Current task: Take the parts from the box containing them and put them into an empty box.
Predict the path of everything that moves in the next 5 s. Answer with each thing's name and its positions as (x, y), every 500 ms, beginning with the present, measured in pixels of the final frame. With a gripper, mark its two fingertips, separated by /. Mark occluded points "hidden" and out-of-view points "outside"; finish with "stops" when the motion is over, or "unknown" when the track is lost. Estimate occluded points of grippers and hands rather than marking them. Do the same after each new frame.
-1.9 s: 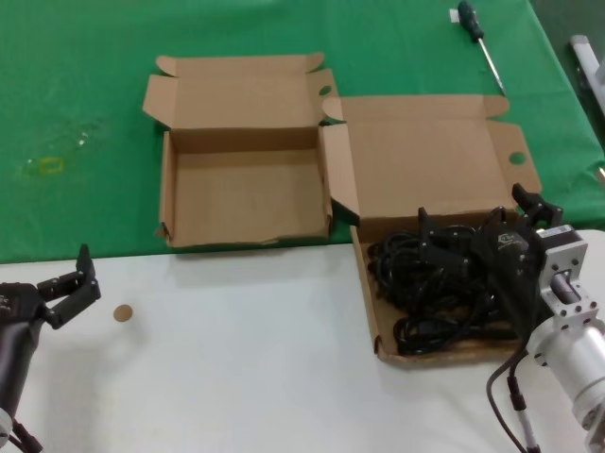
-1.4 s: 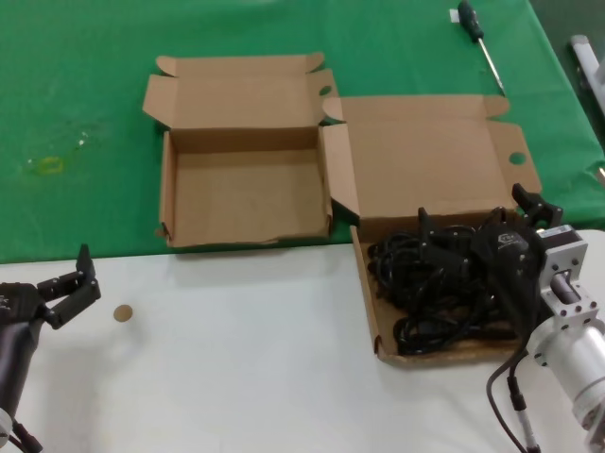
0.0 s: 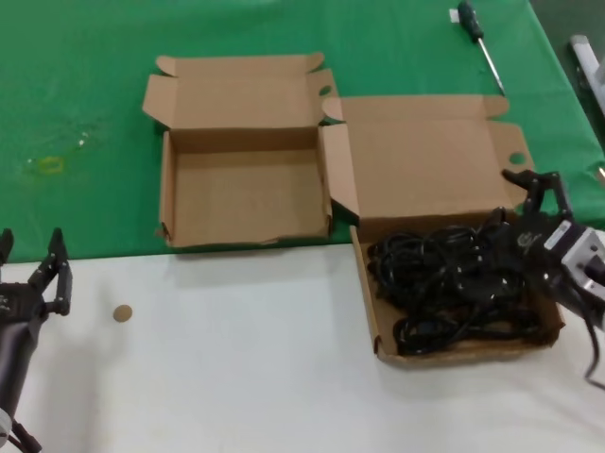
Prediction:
bundled black power cord: (441, 266) (441, 266) (441, 266) (442, 269) (444, 272) (443, 269) (431, 231) (353, 189) (267, 166) (233, 159) (236, 164)
robot's left gripper: (8, 240)/(62, 236) (27, 235)/(45, 234) (32, 234)/(41, 234) stops
robot's right gripper: (444, 250)/(506, 176) (460, 299)/(474, 201) (477, 306)/(466, 213) (473, 290)/(457, 208) (467, 293)/(452, 230) (460, 283)/(451, 248) (445, 242)/(443, 230) (366, 195)/(365, 187) (262, 174)/(260, 166) (228, 172)/(227, 164) (239, 169)/(237, 160)

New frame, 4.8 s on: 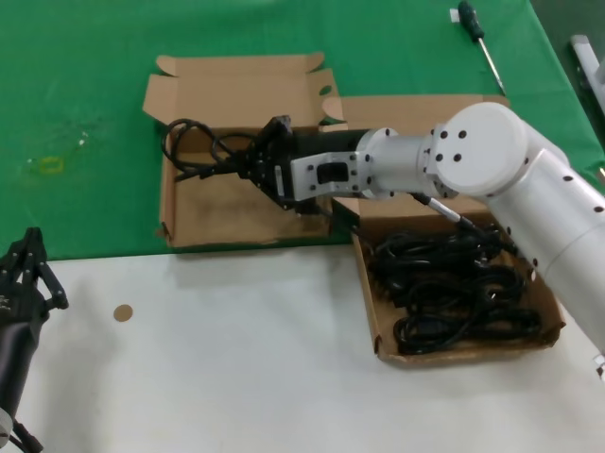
bundled black power cord: (234, 159) (238, 172) (242, 185) (243, 191) stops
robot's left gripper: (32, 234)/(40, 234) (32, 234)/(40, 234) (32, 234)/(40, 234) (32, 234)/(40, 234) (28, 235)/(45, 234) (16, 238)/(56, 235) outside/(75, 240) outside/(83, 245) stops
robot's right gripper: (235, 168)/(234, 161) (241, 173)/(239, 160) (246, 179)/(241, 142) (258, 180)/(251, 111) (258, 194)/(265, 103) (265, 196)/(300, 108) (294, 195)/(354, 121) (342, 199)/(420, 145) (406, 209)/(494, 180) (425, 214)/(515, 190) (425, 214)/(515, 190)

